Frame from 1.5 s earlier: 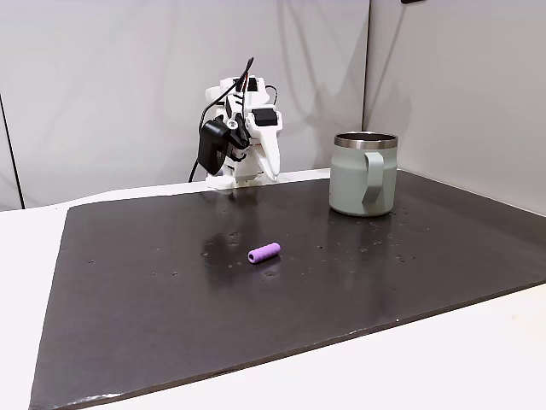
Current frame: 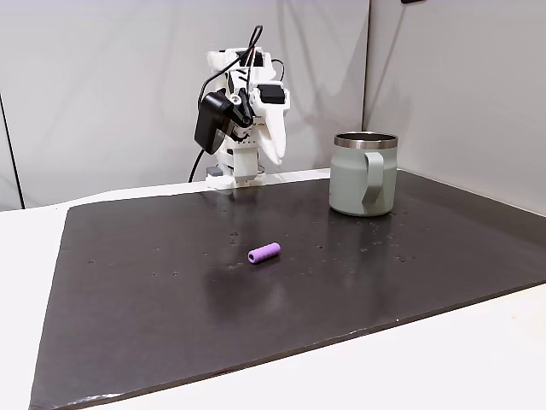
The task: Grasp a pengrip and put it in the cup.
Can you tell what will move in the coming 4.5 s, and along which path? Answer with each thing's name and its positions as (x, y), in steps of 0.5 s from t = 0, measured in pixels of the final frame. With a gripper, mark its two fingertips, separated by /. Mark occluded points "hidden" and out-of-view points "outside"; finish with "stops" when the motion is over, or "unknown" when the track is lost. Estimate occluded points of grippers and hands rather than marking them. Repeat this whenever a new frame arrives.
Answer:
purple pen grip: (264, 253) (264, 253) (264, 253) (264, 253) (264, 253) (263, 246) (290, 174) (343, 88) (358, 100) hidden
white robot gripper: (278, 165)/(281, 161) (276, 191)/(280, 188) (274, 210)/(285, 207) (252, 230)/(264, 236) (256, 245)/(269, 256) (260, 244)/(269, 253) (285, 174)/(294, 178) (337, 88)/(350, 88) (355, 102)/(370, 104) (359, 107)/(379, 111)

